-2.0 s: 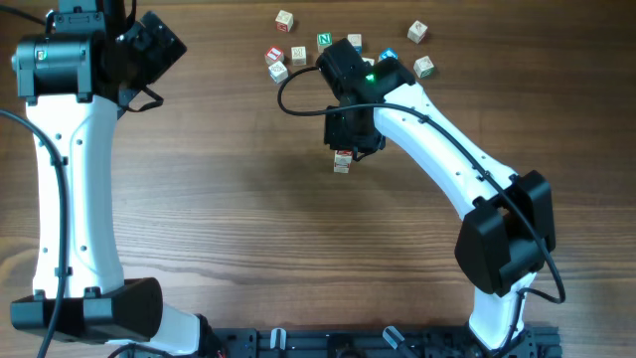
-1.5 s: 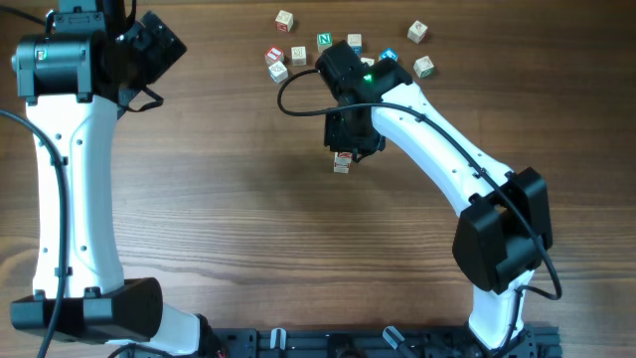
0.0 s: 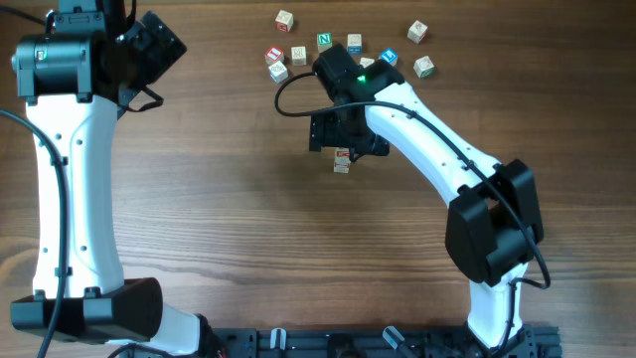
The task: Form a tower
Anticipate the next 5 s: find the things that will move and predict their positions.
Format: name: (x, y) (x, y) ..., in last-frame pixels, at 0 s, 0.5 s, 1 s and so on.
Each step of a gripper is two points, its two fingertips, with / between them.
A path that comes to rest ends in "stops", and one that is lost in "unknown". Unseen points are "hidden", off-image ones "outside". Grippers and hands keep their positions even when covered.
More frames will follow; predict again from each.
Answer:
block with green face: (366, 68) (366, 68) (366, 68) (366, 68) (366, 68) (366, 68) hidden hidden hidden (361, 133) (376, 149)
block with blue face: (388, 59) (388, 59) (388, 59) (388, 59) (388, 59) (388, 59) hidden hidden hidden hidden (374, 52)
robot's right gripper: (320, 147)/(366, 150) (321, 151)/(357, 152) (321, 155)/(359, 154) (316, 160)/(352, 155) (317, 161)/(357, 156) (338, 57)/(386, 59) (342, 70)/(374, 71) (350, 61)/(370, 63) (360, 67)/(371, 67) (361, 114)/(376, 115) (357, 135)/(373, 136)

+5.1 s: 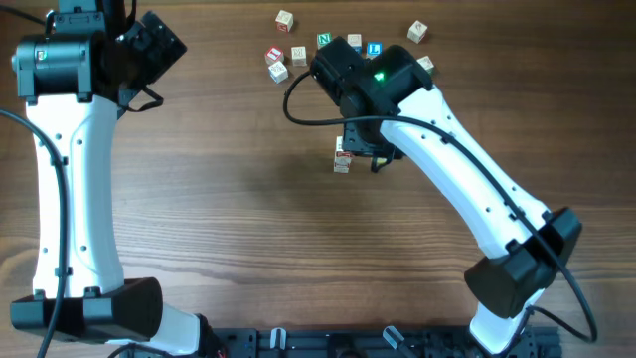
block with green face: (380, 153) hidden hidden hidden (346, 146) (345, 146) (344, 146) (344, 146) (344, 142) stops
robot's right gripper: (375, 145)/(390, 146) (353, 116)/(369, 118) (335, 132)/(353, 131) (327, 121)/(358, 119) (334, 129)/(373, 146) (333, 134)/(361, 152) (337, 137)/(357, 150) (339, 139)/(354, 149) (340, 138)/(352, 146) (346, 133)/(360, 134) (345, 135)/(359, 136)

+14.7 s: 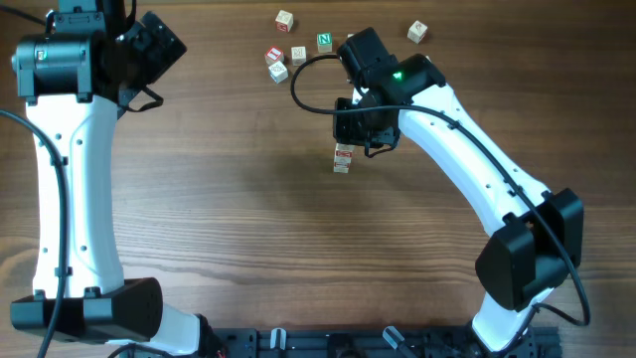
robot's right gripper: (340, 137)/(354, 139) (340, 137)/(354, 139) (327, 135)/(366, 140) (329, 102)/(379, 111) (406, 128)/(406, 128) (374, 137)/(374, 137) (361, 132)/(361, 132) (358, 131)/(358, 132) (363, 143)/(363, 143) (353, 146)/(354, 146) (368, 142)/(368, 142)

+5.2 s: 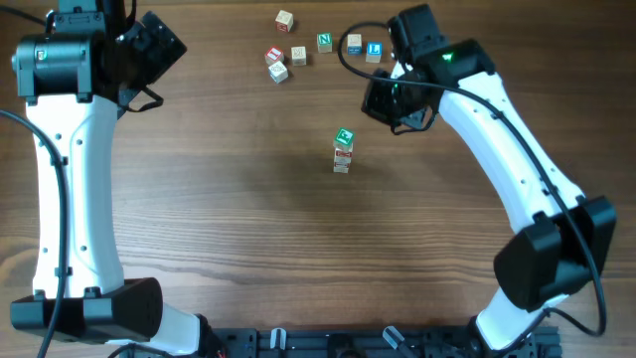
robot's right gripper: (370, 112)/(370, 113) (290, 114)/(291, 114) (307, 122)/(308, 122) (322, 132)/(322, 132) (326, 137)/(327, 137) (328, 140)/(329, 140) (325, 133)/(326, 133) (329, 137)/(330, 137) (325, 131)/(326, 131) (330, 134)/(331, 134) (332, 137)/(333, 137)

